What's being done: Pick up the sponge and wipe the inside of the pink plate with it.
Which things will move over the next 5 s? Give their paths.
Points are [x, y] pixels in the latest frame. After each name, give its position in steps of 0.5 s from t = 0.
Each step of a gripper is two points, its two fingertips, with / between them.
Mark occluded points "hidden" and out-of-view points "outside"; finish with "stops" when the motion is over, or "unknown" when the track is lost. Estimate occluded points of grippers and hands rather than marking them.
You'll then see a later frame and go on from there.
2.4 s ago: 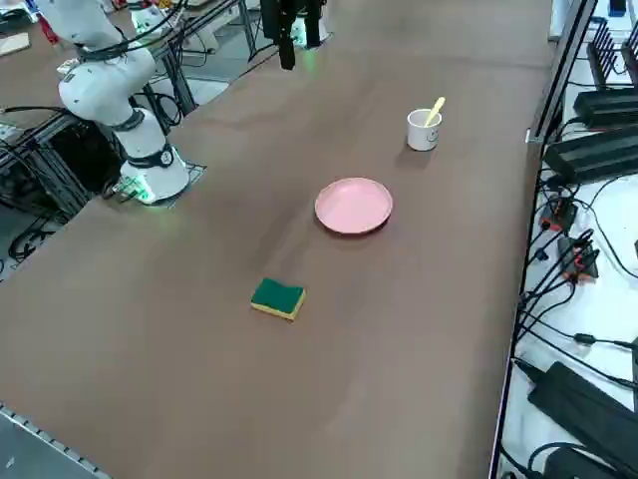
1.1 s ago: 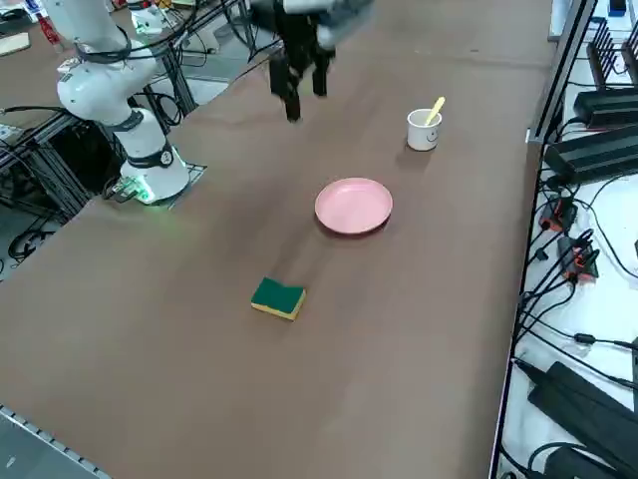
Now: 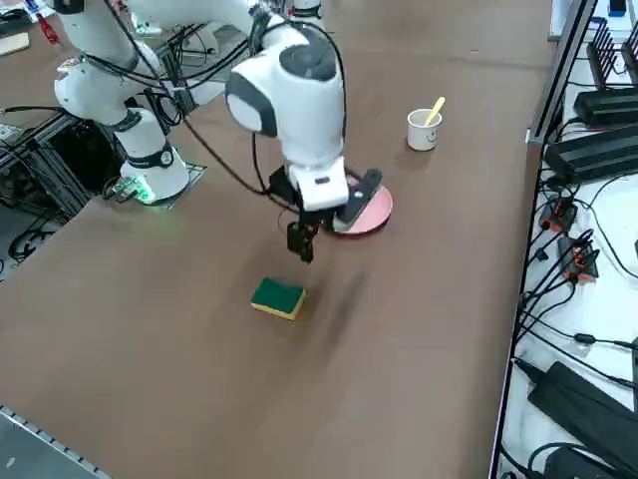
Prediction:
green and yellow sponge: [278, 298] [278, 298] [278, 298] [278, 298] [278, 298] [278, 298] [278, 298] [278, 298] [278, 298] [283, 299] [297, 282]
gripper: [306, 261]/[329, 230] [292, 293]/[317, 261] [283, 313]/[307, 282] [276, 310]/[298, 279] [272, 309]/[293, 279] [270, 307]/[291, 277] [268, 310]/[288, 280] [264, 312]/[285, 282] [265, 314]/[285, 285] [271, 310]/[283, 292] [285, 301]/[297, 283]

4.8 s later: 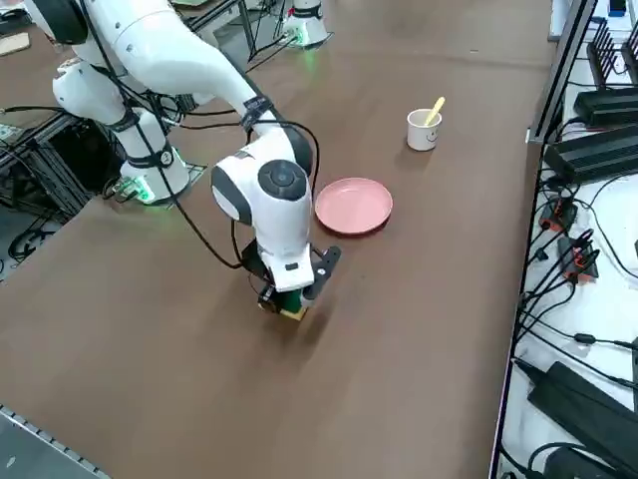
green and yellow sponge: [285, 299] [310, 264] [334, 229] [359, 194] [362, 192] [355, 196] [349, 197] [345, 199] [342, 205] [340, 211] [347, 213]
gripper: [276, 309]/[288, 292] [300, 274]/[312, 257] [338, 219]/[349, 204] [350, 203]/[362, 190] [353, 201]/[366, 189] [349, 204]/[361, 193] [340, 202]/[353, 192] [336, 206]/[348, 196] [333, 211]/[343, 202] [330, 223]/[340, 212] [338, 227]/[347, 216]

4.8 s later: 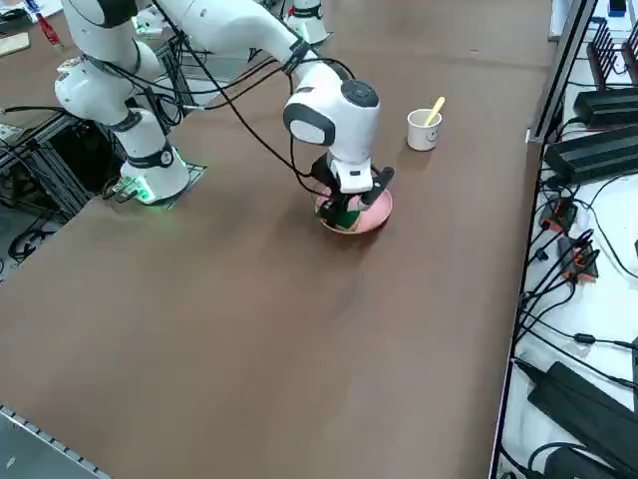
green and yellow sponge: [339, 214] [354, 212] [360, 208] [357, 202] [354, 196] [355, 200] [356, 204] [357, 209] [355, 202] [354, 196] [349, 196]
gripper: [332, 225]/[342, 214] [347, 227]/[355, 216] [363, 210]/[373, 200] [363, 205]/[373, 195] [346, 202]/[357, 193] [334, 212]/[344, 202] [336, 224]/[346, 213] [351, 217]/[361, 207] [360, 201]/[371, 192] [352, 200]/[363, 191] [342, 202]/[353, 194]

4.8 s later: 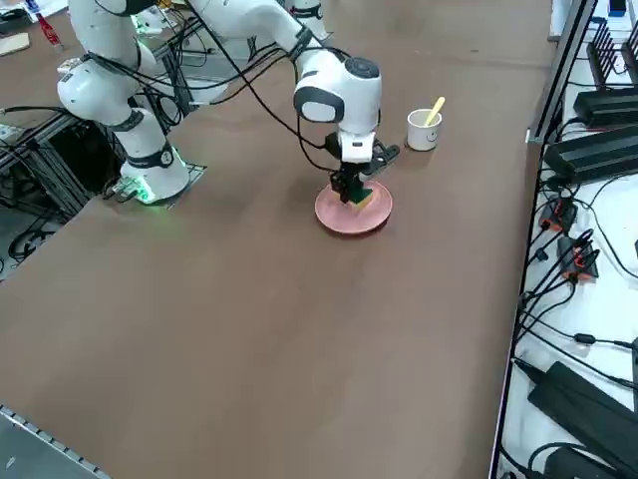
green and yellow sponge: [353, 193] [346, 199] [341, 207] [344, 212] [358, 208] [352, 213] [326, 226] [300, 239] [271, 276] [264, 286] [264, 287]
gripper: [346, 200]/[357, 192] [339, 205]/[350, 196] [334, 216]/[345, 206] [338, 221]/[349, 211] [353, 221]/[363, 211] [359, 214]/[369, 204] [332, 215]/[343, 203] [290, 250]/[302, 236] [259, 291]/[270, 274] [256, 300]/[270, 278] [259, 297]/[279, 265]

